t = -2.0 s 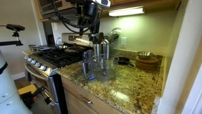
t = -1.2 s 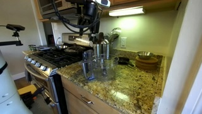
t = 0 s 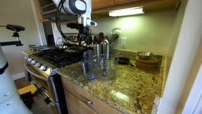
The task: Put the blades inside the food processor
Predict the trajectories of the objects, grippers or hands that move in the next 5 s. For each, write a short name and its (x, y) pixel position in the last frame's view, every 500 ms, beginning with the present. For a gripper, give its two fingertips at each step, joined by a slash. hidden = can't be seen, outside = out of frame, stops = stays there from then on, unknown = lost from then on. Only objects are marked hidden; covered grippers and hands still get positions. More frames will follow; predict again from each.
food processor blade with dark stem: (86, 61) (86, 61) (86, 61) (86, 61) (86, 61) (86, 61) (86, 63) (84, 62) (81, 57) (84, 50) (93, 46)
gripper: (87, 49)/(81, 47) (87, 50)/(80, 48) (84, 53)/(78, 50) (85, 56)/(80, 54) (86, 59)/(80, 57) (88, 61)/(82, 59) (87, 62)/(84, 61) (86, 60)/(83, 59) (83, 53)/(80, 52) (85, 45)/(83, 44) (97, 39)/(94, 38)

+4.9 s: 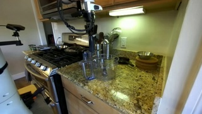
food processor blade with dark stem: (92, 45) (97, 47) (102, 49) (104, 52) (103, 55) (103, 58) (103, 60) (103, 61) (103, 63) (103, 64) (103, 66)
gripper: (94, 40)/(91, 39) (104, 39)/(101, 39) (106, 44)/(103, 43) (106, 47)/(103, 46) (106, 51)/(103, 50) (105, 54)/(103, 52) (106, 55)/(104, 54) (106, 56)/(104, 55) (105, 59)/(102, 58) (105, 60)/(102, 58) (103, 62)/(99, 59)

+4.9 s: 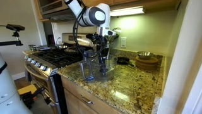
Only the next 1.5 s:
gripper: (103, 61)/(100, 59) (102, 60)/(97, 57) (103, 53)/(97, 52) (99, 46)/(93, 46)

